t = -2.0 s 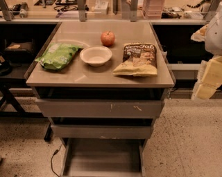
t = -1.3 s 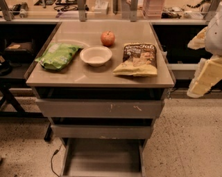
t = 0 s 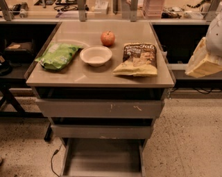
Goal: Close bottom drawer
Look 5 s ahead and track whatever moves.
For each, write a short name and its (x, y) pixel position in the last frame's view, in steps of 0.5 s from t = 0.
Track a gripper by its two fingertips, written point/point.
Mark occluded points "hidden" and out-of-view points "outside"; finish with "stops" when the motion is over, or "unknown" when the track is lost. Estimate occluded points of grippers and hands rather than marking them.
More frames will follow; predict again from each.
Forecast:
robot gripper with yellow fingers: (188, 74)/(186, 70) (183, 106)/(180, 101) (178, 137)/(174, 132) (178, 145)/(175, 139) (172, 157)/(170, 151) (160, 173)/(158, 168) (154, 176)/(153, 175) (151, 176)/(150, 176) (148, 176)/(147, 176) (145, 176)/(144, 176) (143, 176)/(142, 176)

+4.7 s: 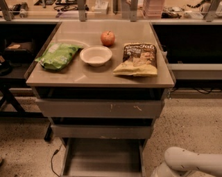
grey drawer: (103, 160) (103, 160) (103, 160) (103, 160) (103, 160) (103, 160) (103, 160) (103, 158) (103, 156) (103, 154) (103, 152)
robot gripper with yellow fingers: (144, 176)/(143, 176) (143, 176)/(142, 176) (142, 176)/(141, 176) (141, 176)/(141, 176) (141, 176)/(140, 176) (141, 176)/(140, 176) (140, 176)/(140, 176) (140, 176)/(139, 176) (140, 176)/(139, 175) (138, 174)/(137, 171) (135, 170)/(135, 167)

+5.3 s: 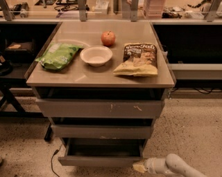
grey drawer: (103, 151) (104, 148) (104, 147) (104, 147) (104, 147) stops
robot gripper with yellow fingers: (134, 168)/(133, 165) (132, 166)/(131, 162) (132, 166)/(131, 163) (131, 168)/(133, 161) (128, 174)/(138, 157) (128, 173)/(139, 156) (129, 169)/(133, 160) (131, 165)/(131, 161) (130, 160)/(130, 157) (129, 158)/(129, 154) (128, 155)/(128, 152)

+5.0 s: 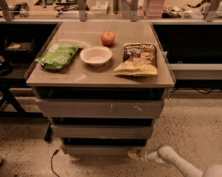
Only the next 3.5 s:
robot gripper with yellow fingers: (128, 155)/(128, 152) (128, 153)/(127, 150) (128, 152)/(127, 149) (140, 157)/(139, 153) (167, 162)/(166, 158) (167, 161)/(166, 157) (168, 163)/(167, 159) (173, 170)/(172, 167)

